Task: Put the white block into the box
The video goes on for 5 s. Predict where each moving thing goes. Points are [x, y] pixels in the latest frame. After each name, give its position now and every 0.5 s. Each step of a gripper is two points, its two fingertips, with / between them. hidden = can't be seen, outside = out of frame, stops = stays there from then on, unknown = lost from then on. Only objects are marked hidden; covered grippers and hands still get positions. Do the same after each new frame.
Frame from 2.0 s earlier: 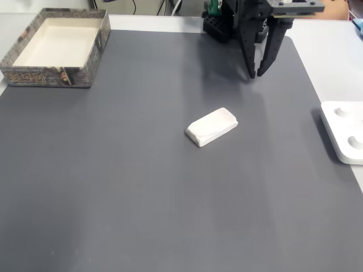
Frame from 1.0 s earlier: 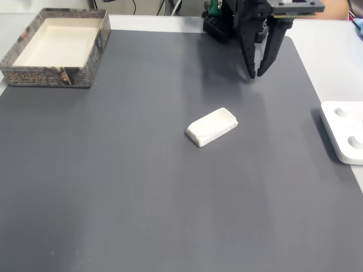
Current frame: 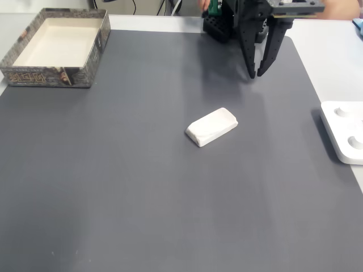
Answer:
black robot gripper: [252, 78]/[259, 76] [249, 74]/[256, 72] [246, 71]/[253, 69] [241, 69]/[248, 68] [233, 72]/[241, 70] [229, 80]/[237, 79] [228, 88]/[235, 89] [225, 94]/[232, 94] [223, 98]/[229, 100] [218, 95]/[223, 98] [213, 101]/[217, 104]

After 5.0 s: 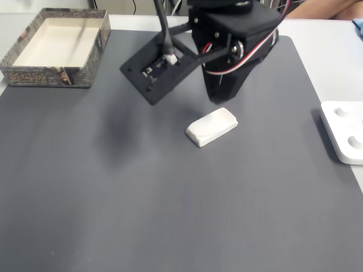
black robot gripper: [213, 101]/[217, 104] [206, 105]/[214, 112] [202, 108]/[216, 118] [200, 109]/[221, 124] [199, 111]/[227, 130] [198, 111]/[230, 133] [198, 111]/[230, 133] [198, 113]/[230, 135] [198, 115]/[229, 137] [198, 117]/[229, 139] [197, 118]/[228, 141]

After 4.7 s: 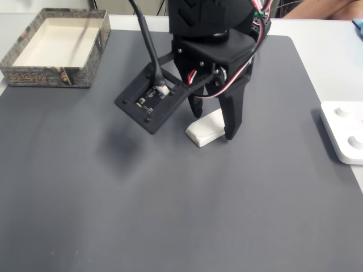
white block: [212, 127] [212, 127] [212, 127] [211, 127] [210, 126] [208, 120] [198, 88] [164, 30] [121, 24] [77, 18] [58, 16]
black robot gripper: [197, 117]/[229, 139] [197, 119]/[228, 141] [197, 121]/[228, 143] [198, 121]/[225, 141] [198, 120]/[218, 137] [196, 113]/[215, 131] [186, 80]/[205, 98] [152, 20]/[167, 39] [109, 15]/[124, 32] [67, 9]/[81, 25] [45, 8]/[68, 20]

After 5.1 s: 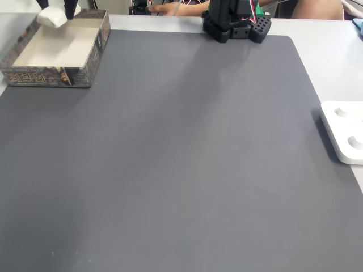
white block: [58, 16] [58, 24] [58, 42] [57, 48] [57, 51] stops
black robot gripper: [44, 8]/[70, 19] [45, 22]/[73, 28] [47, 39]/[73, 44] [45, 46]/[72, 51] [35, 40]/[69, 45] [20, 25]/[64, 32] outside outside outside [219, 41]/[227, 40] [245, 57]/[253, 55]

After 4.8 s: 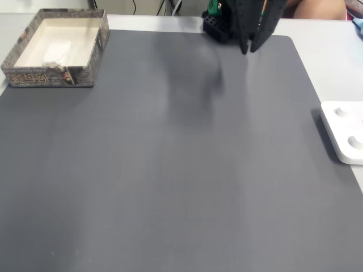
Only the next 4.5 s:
black robot gripper: [244, 54]/[252, 52] [246, 62]/[254, 60] [248, 70]/[255, 69] [248, 77]/[255, 76] [243, 78]/[250, 76] [243, 78]/[249, 76] [248, 78]/[255, 76] stops

